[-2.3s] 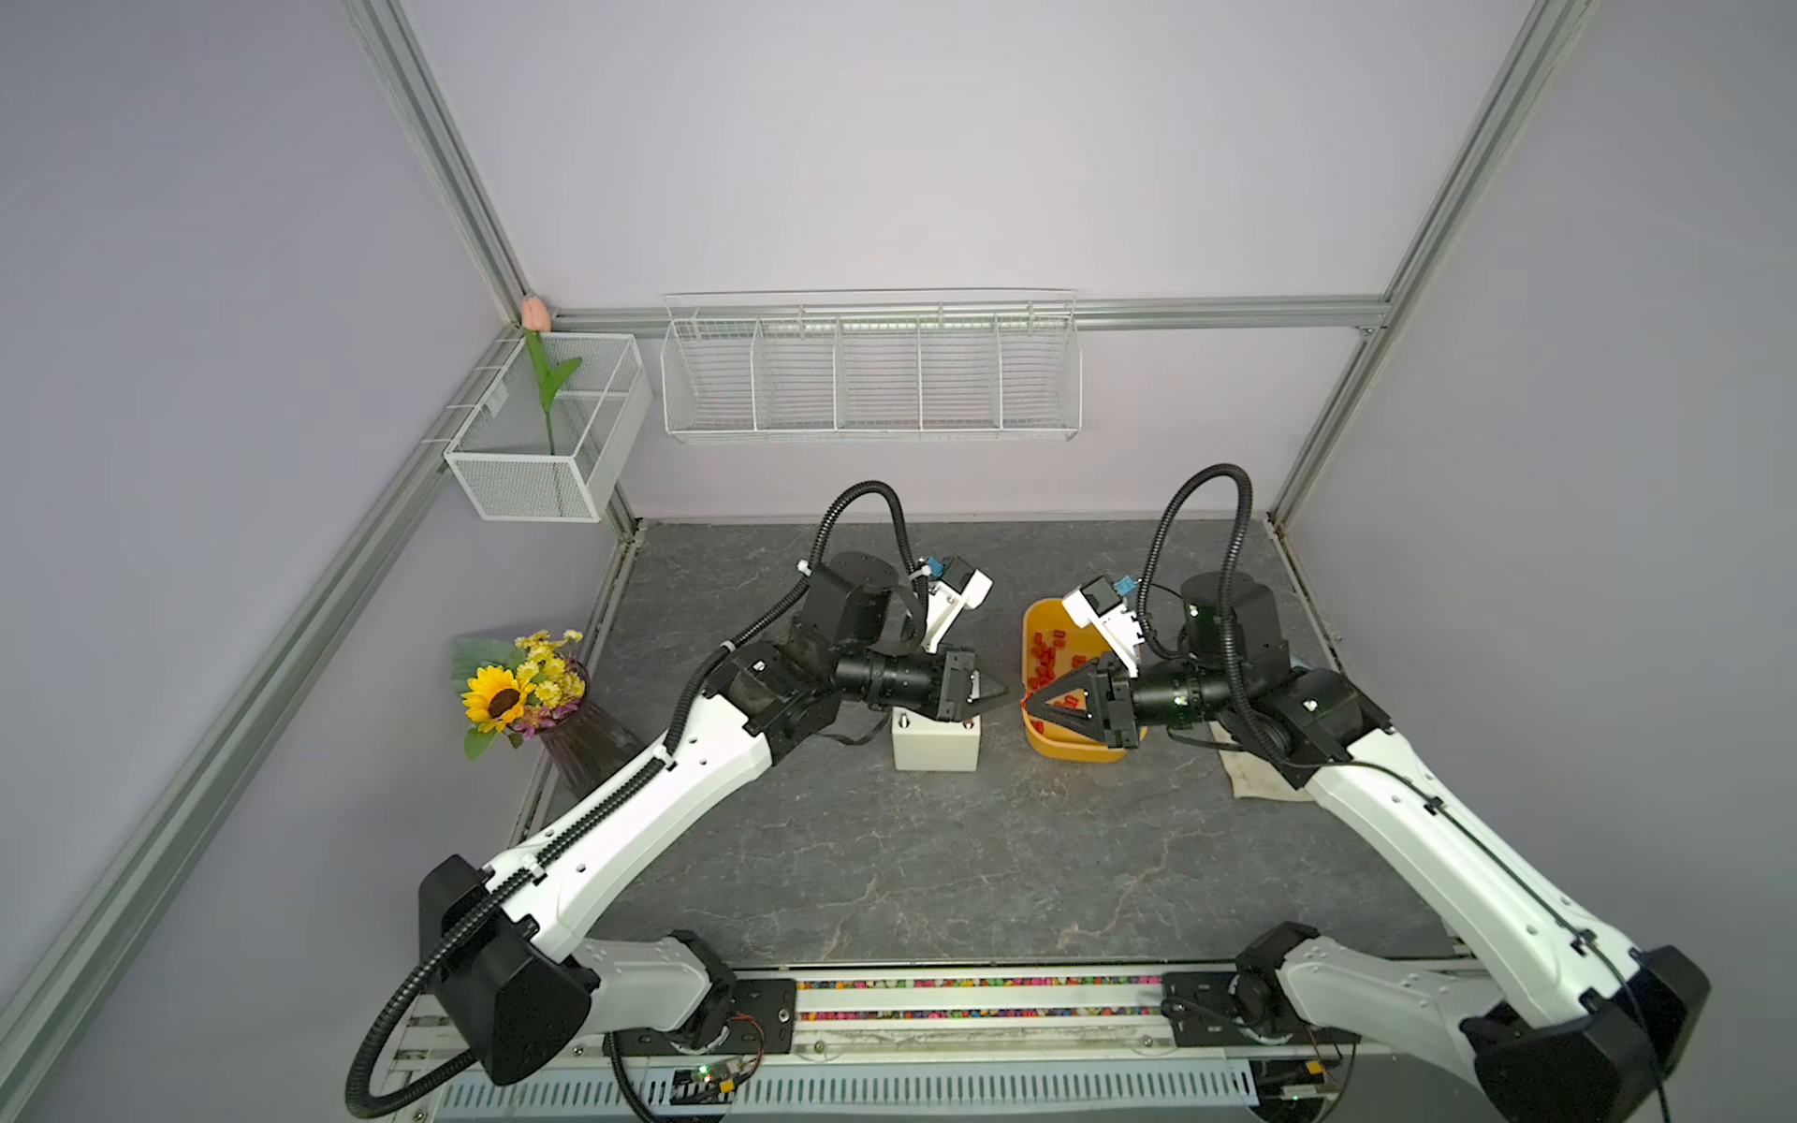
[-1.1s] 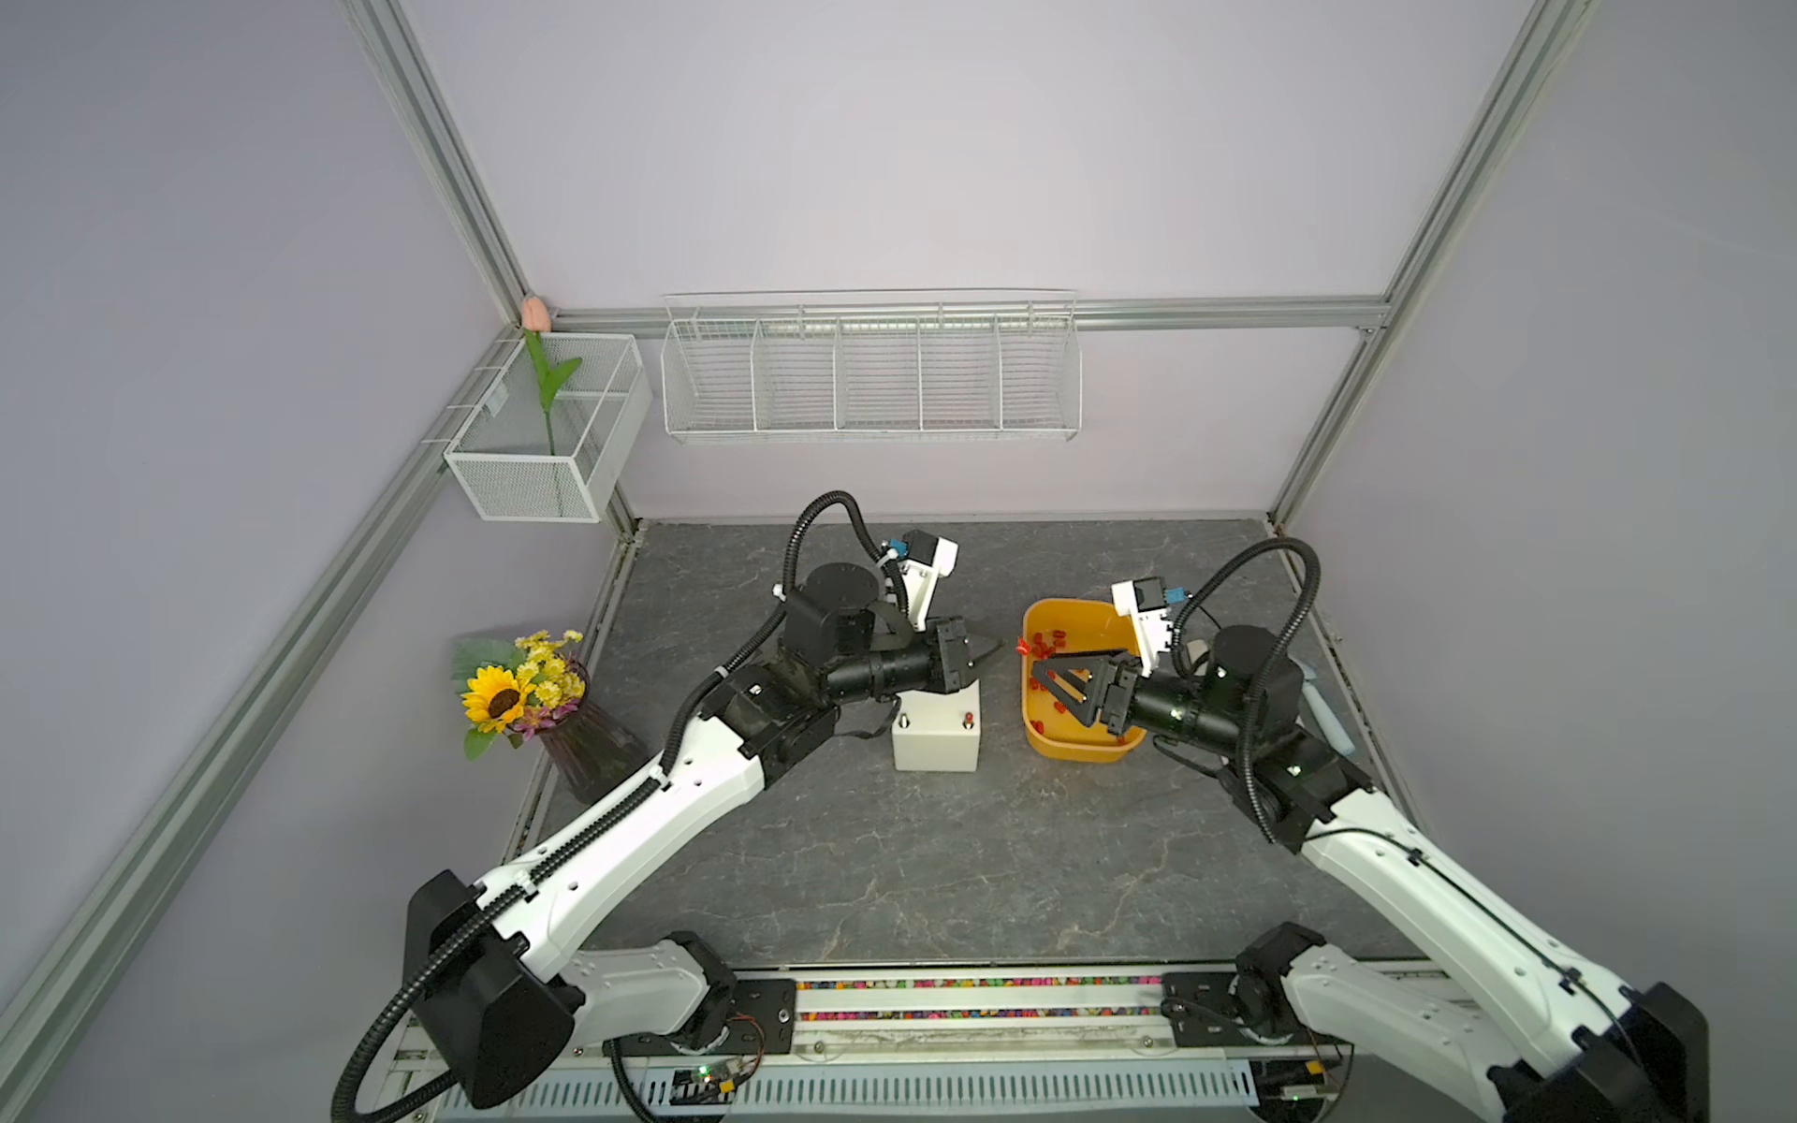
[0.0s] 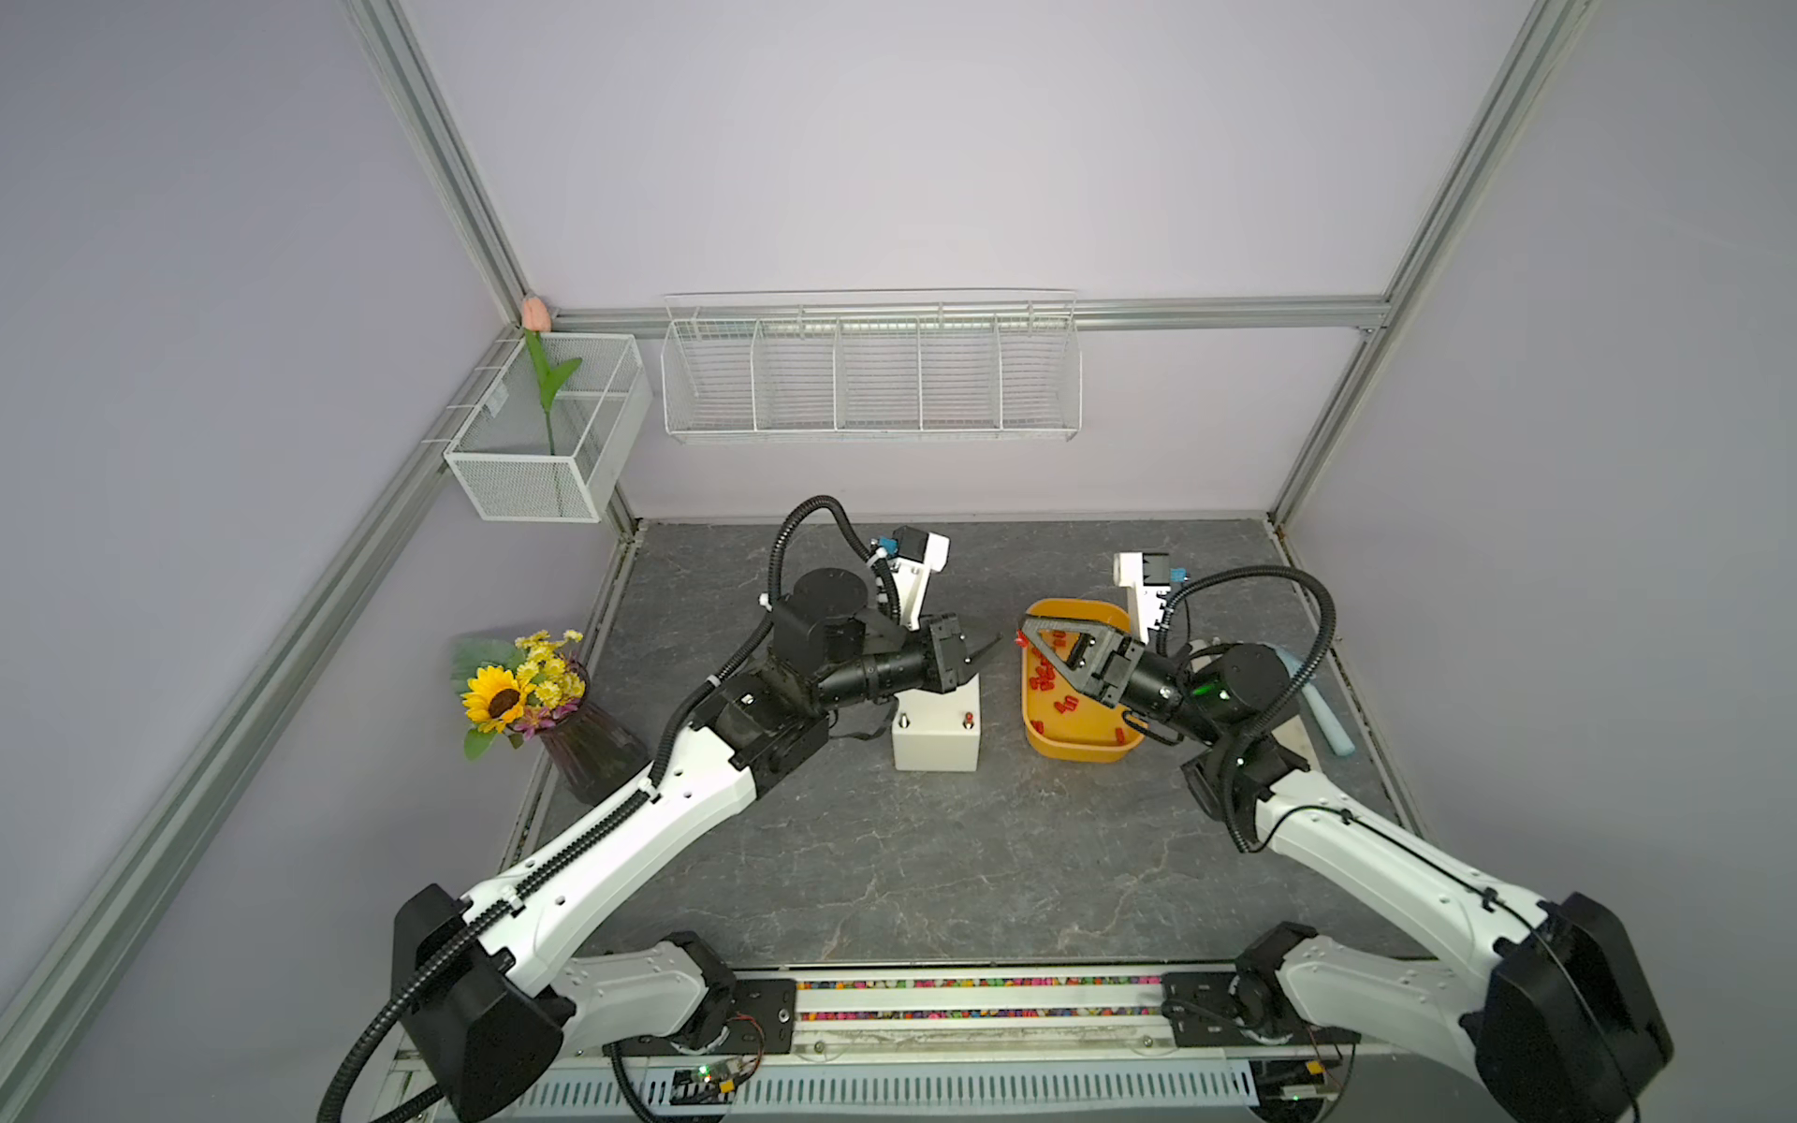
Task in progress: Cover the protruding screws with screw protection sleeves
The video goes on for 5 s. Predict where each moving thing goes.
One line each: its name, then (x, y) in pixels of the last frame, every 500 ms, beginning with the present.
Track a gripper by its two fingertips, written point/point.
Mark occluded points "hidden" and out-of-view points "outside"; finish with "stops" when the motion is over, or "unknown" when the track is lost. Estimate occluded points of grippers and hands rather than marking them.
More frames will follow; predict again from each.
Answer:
red screw sleeve: (1019, 637) (1014, 634) (1014, 634) (1028, 649) (1025, 690) (1025, 703) (1025, 703) (1025, 700) (1025, 697) (1020, 694) (1011, 691)
robot's left gripper: (1010, 633)/(1012, 633) (1006, 628)/(1008, 628) (1005, 629)/(1007, 629) (970, 638)/(985, 637) (991, 682)/(1005, 682) (1004, 693)/(1017, 694) (1014, 693)/(1020, 694) (1012, 696)/(1020, 697) (1015, 696)/(1022, 697) (1015, 694)/(1017, 694) (1001, 687)/(1004, 687)
robot's right gripper: (1023, 623)/(1021, 621) (1021, 631)/(1019, 630) (1017, 636)/(1017, 636) (1035, 653)/(1035, 653) (1037, 696)/(1037, 695) (1032, 705)/(1032, 704) (1031, 705)/(1031, 704) (1030, 700)/(1030, 700) (1029, 701)/(1029, 700) (1030, 704)/(1032, 696) (1054, 688)/(1058, 679)

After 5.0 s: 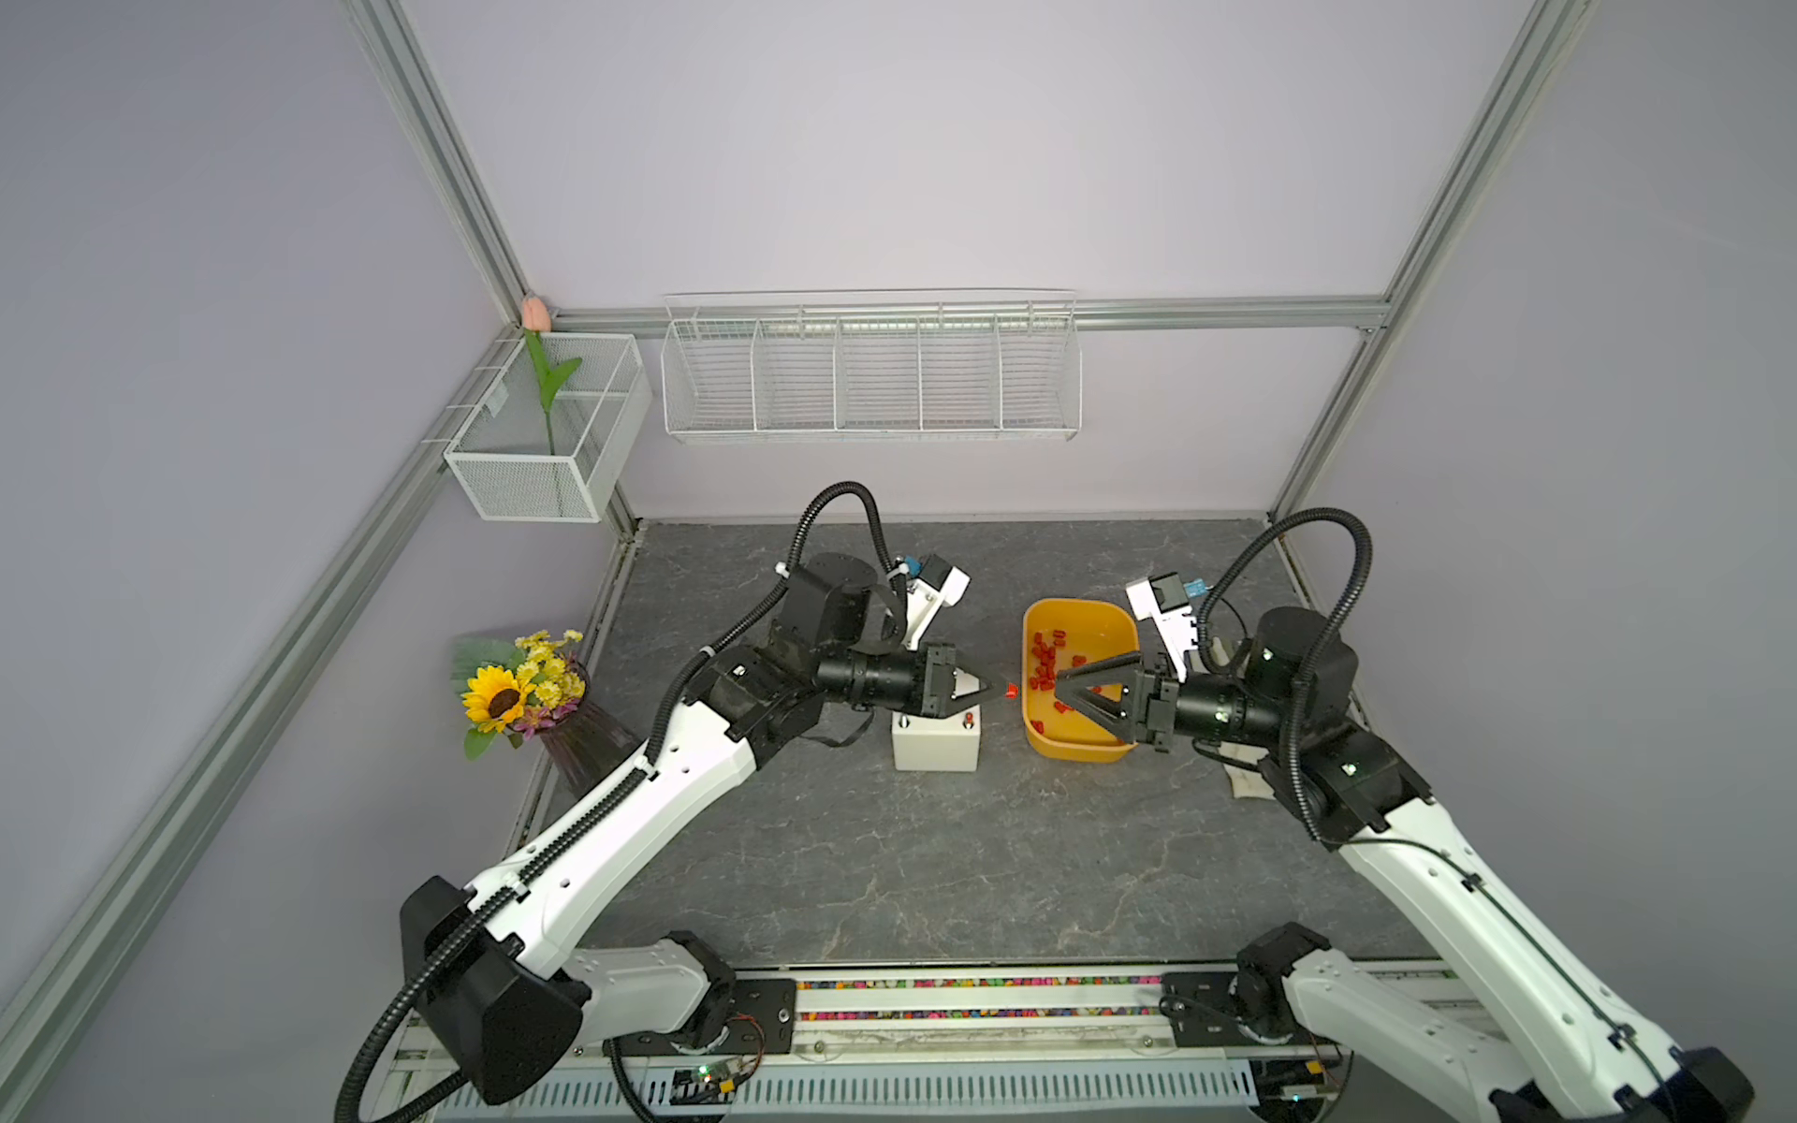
red screw sleeve: (1011, 691) (976, 674) (938, 659) (914, 647) stops
robot's left gripper: (1001, 687)/(1004, 687) (959, 669)/(962, 669) (933, 659)/(937, 659) (901, 651)/(904, 651) stops
robot's right gripper: (1054, 688)/(1058, 679) (1056, 709)/(1069, 699) (1031, 729)/(1051, 714) (1007, 725)/(1029, 708) stops

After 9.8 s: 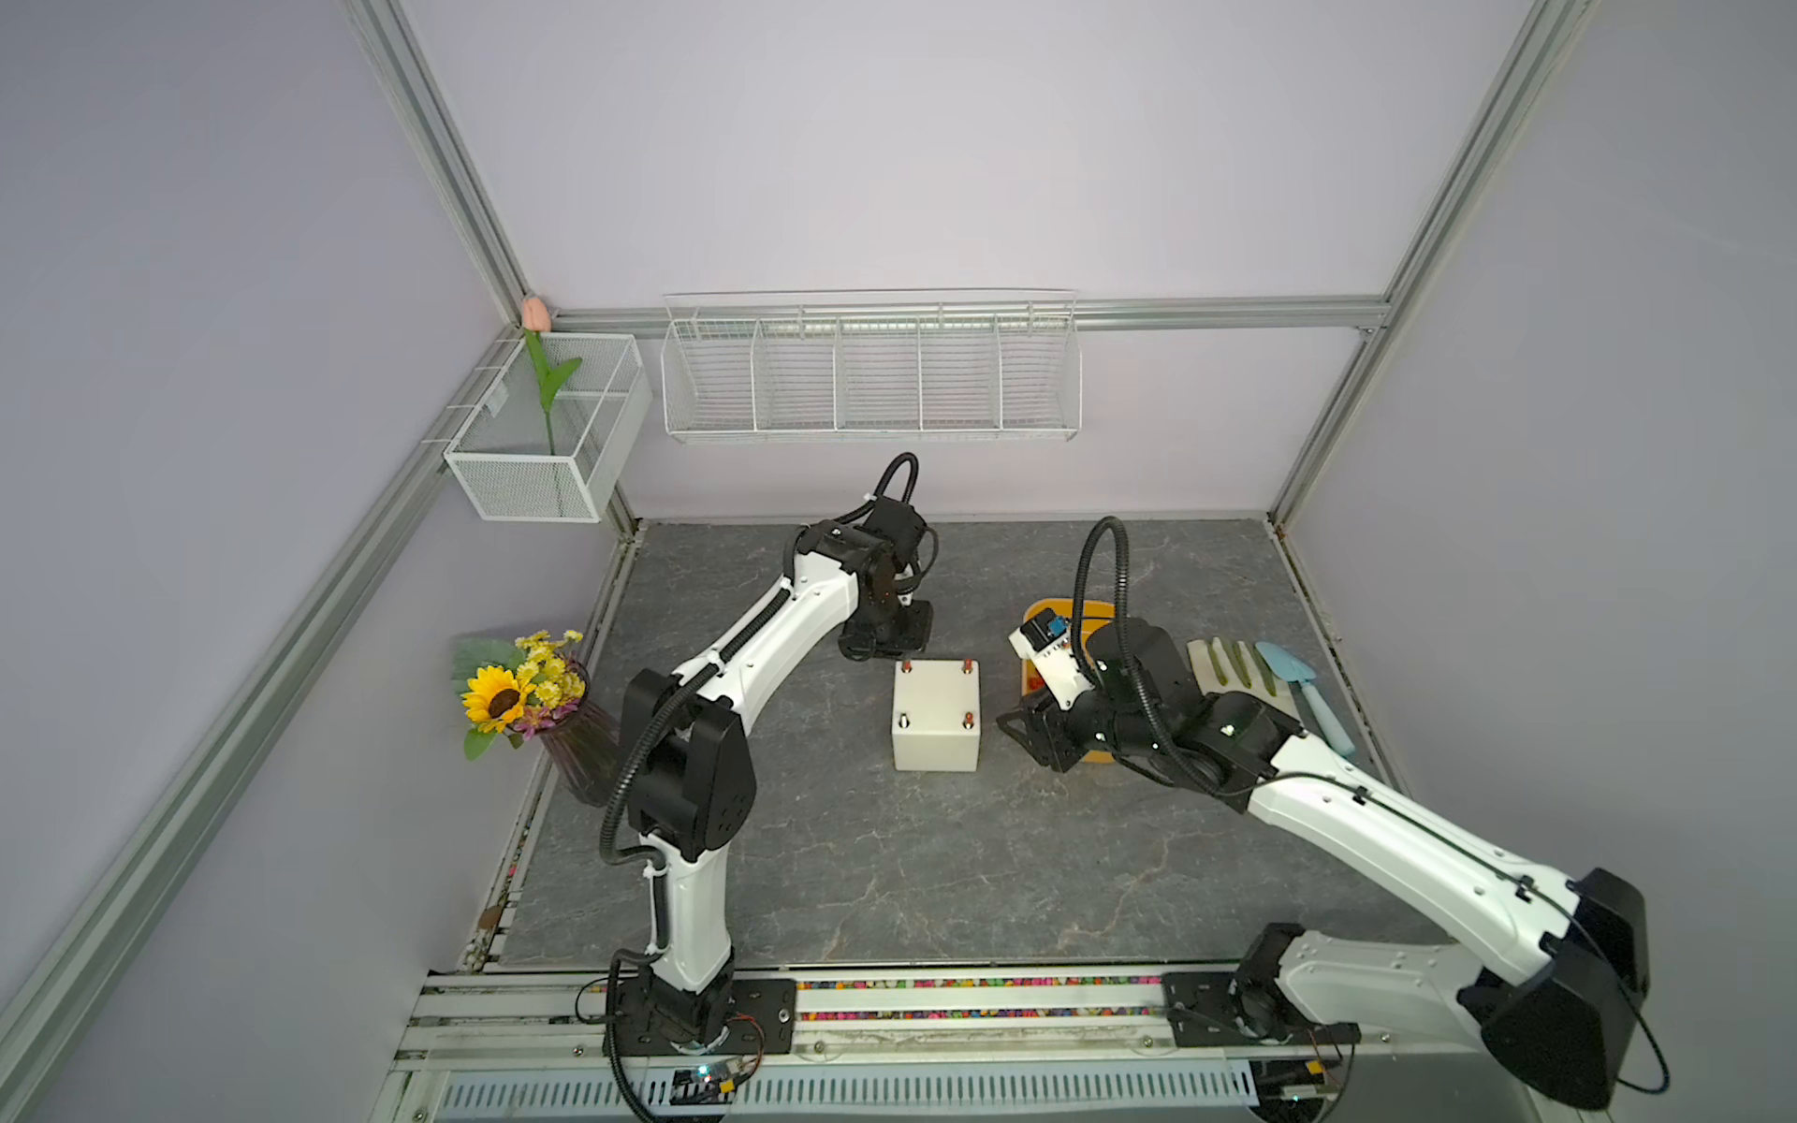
robot's right gripper: (998, 722)/(1022, 704) (1004, 717)/(1028, 699) (1022, 707)/(1049, 691) (1069, 680)/(1098, 675) (1072, 687)/(1107, 686) (1048, 694)/(1075, 694) (1042, 685)/(1066, 685) (1042, 680)/(1057, 681) (1042, 679)/(1049, 680) (1049, 681)/(1052, 681) (1057, 674)/(1059, 674)

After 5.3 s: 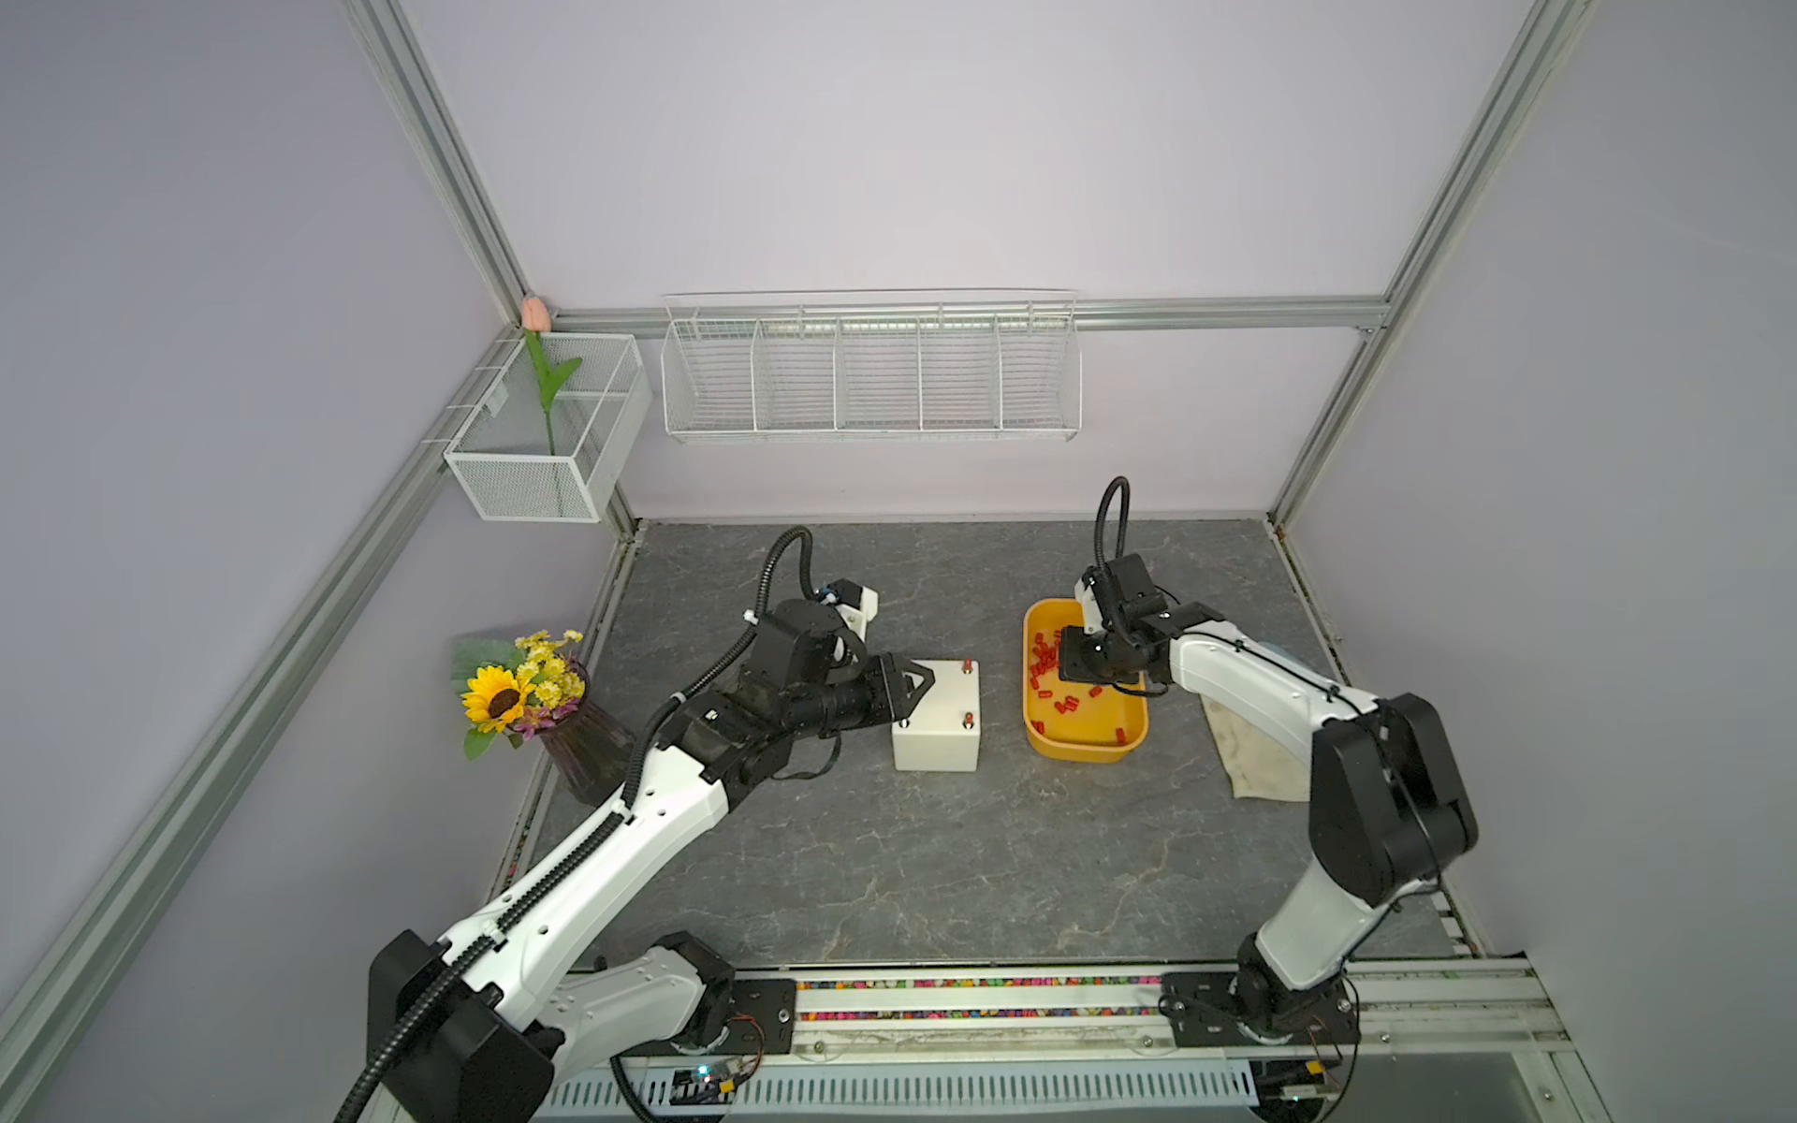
red screw sleeve: hidden (1082, 635) (1080, 644) (1068, 664) (1067, 665) (1067, 665) (1067, 668) (1067, 668) (1068, 668) (1066, 654) (1053, 624)
robot's left gripper: (912, 682)/(932, 677) (923, 670)/(943, 665) (980, 634)/(998, 629) (1028, 638)/(1045, 636) (1045, 654)/(1062, 654) (1055, 659)/(1066, 659) (1059, 661)/(1068, 661) (1063, 667)/(1066, 667) (1065, 671)/(1067, 671) (1061, 662)/(1063, 662) (1046, 629)/(1047, 629)
robot's right gripper: (1065, 664)/(1067, 664) (1090, 628)/(1092, 628) (1086, 645)/(1088, 645) (1073, 668)/(1074, 667) (1074, 667)/(1075, 666) (1073, 667)/(1075, 666) (1072, 669)/(1074, 668) (1073, 672)/(1074, 671) (1073, 672)/(1075, 671) (1085, 663)/(1107, 651) (1075, 627)/(1081, 623)

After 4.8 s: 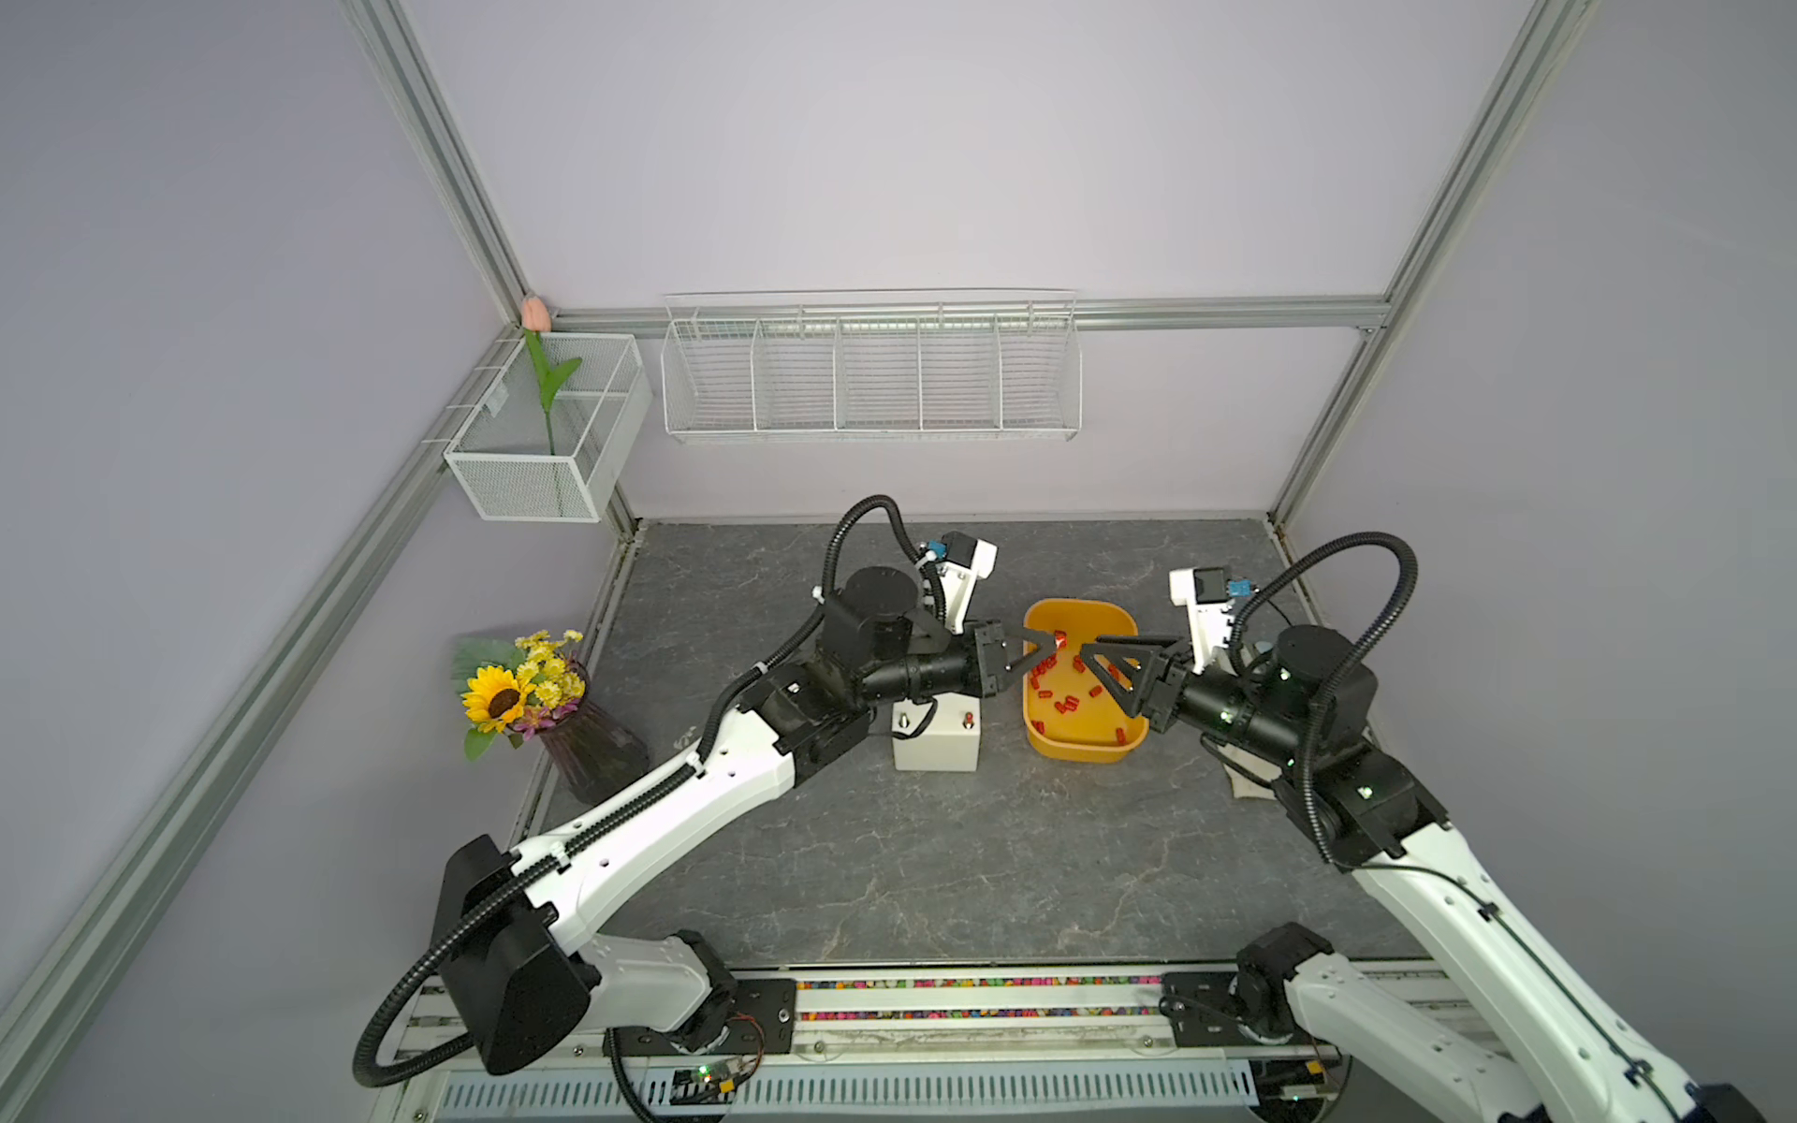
red screw sleeve: (1061, 637) (1051, 614) (1053, 604) (1053, 603) (1051, 603) (1043, 620) (1037, 660) (1030, 699) (1018, 729) (1014, 743) (1014, 746)
robot's left gripper: (1052, 645)/(1054, 645) (1045, 617)/(1047, 618) (1043, 609)/(1044, 610) (1043, 609)/(1045, 609) (1043, 608)/(1044, 608) (1028, 610)/(1036, 612) (976, 598)/(993, 599) (991, 662)/(1011, 666) (991, 706)/(1009, 712) (1004, 737)/(1016, 743) (1009, 743)/(1015, 747)
robot's right gripper: (1081, 649)/(1097, 642) (1072, 610)/(1073, 604) (1059, 610)/(1057, 603) (1050, 613)/(1049, 610) (1048, 609)/(1048, 609) (1049, 619)/(1049, 618) (1057, 639)/(1058, 638) (1037, 702)/(1038, 701) (1022, 743)/(1022, 742) stops

